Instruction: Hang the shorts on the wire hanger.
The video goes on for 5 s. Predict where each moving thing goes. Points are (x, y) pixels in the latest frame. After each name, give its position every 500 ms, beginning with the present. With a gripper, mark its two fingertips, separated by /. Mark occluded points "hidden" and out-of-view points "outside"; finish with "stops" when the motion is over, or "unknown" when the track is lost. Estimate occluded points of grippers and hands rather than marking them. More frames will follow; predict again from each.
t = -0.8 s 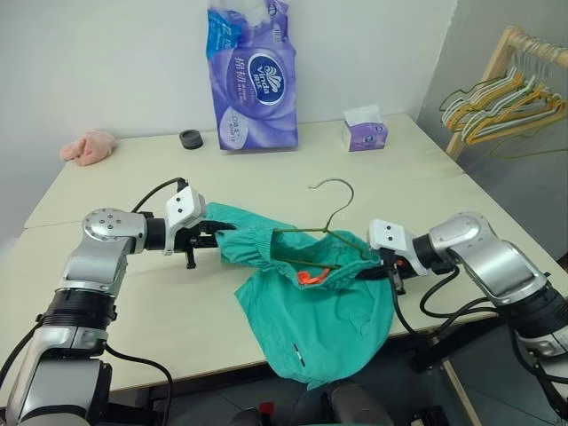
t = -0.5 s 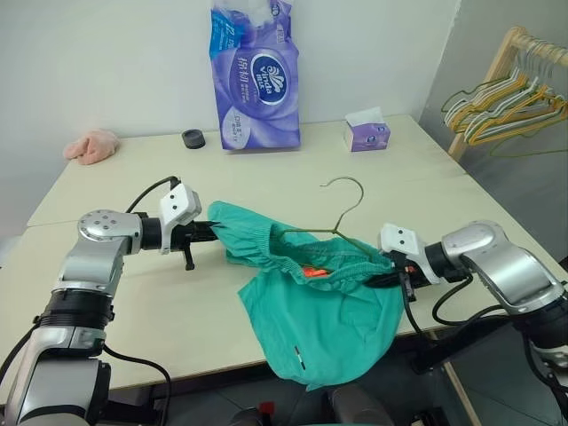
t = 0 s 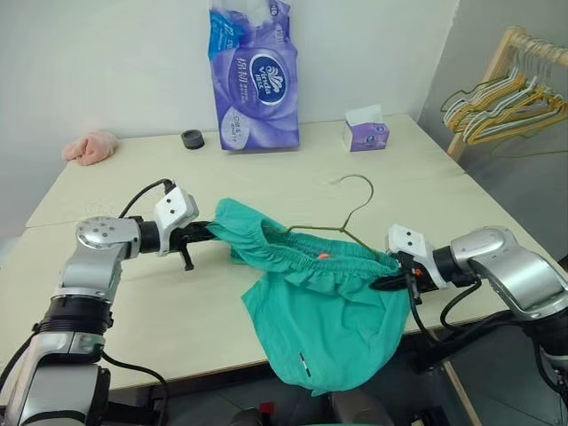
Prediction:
teal green shorts: (316, 294) (314, 293) (313, 293) (331, 281) (383, 271) (485, 267) (524, 228) (534, 195) (539, 197) (541, 205) (541, 206)
olive green wire hanger: (336, 239) (334, 238) (332, 236) (366, 225) (447, 220) hidden (564, 99) hidden hidden hidden hidden
left gripper: (221, 224)/(222, 232) (223, 220)/(227, 234) (226, 217)/(232, 237) (238, 217)/(246, 240) (285, 219)/(291, 242) (342, 215)/(345, 242) (364, 193)/(370, 221) (369, 181)/(376, 209) (372, 178)/(381, 206) (383, 179)/(391, 209) (397, 184)/(401, 215)
right gripper: (371, 279)/(368, 286) (368, 278)/(365, 285) (365, 277)/(362, 284) (386, 273)/(383, 280) (444, 280)/(441, 287) outside outside outside outside outside outside

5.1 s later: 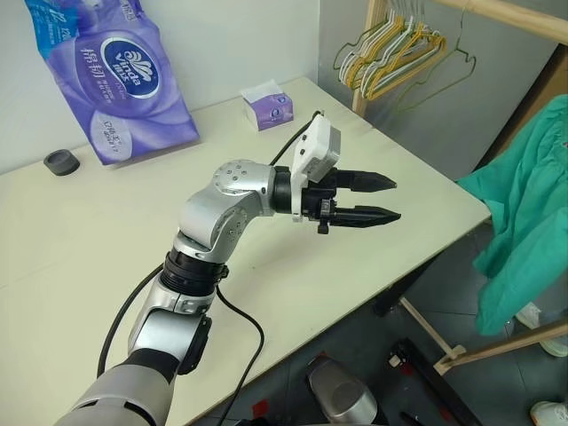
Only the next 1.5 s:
teal green shorts: (541, 206) (541, 206) (532, 231) (559, 337)
left gripper: (397, 185)/(401, 216) (387, 182)/(392, 212) (339, 167)/(352, 192) (192, 193)/(225, 196)
right gripper: outside outside (491, 43)/(442, 72) (367, 156)/(336, 176)

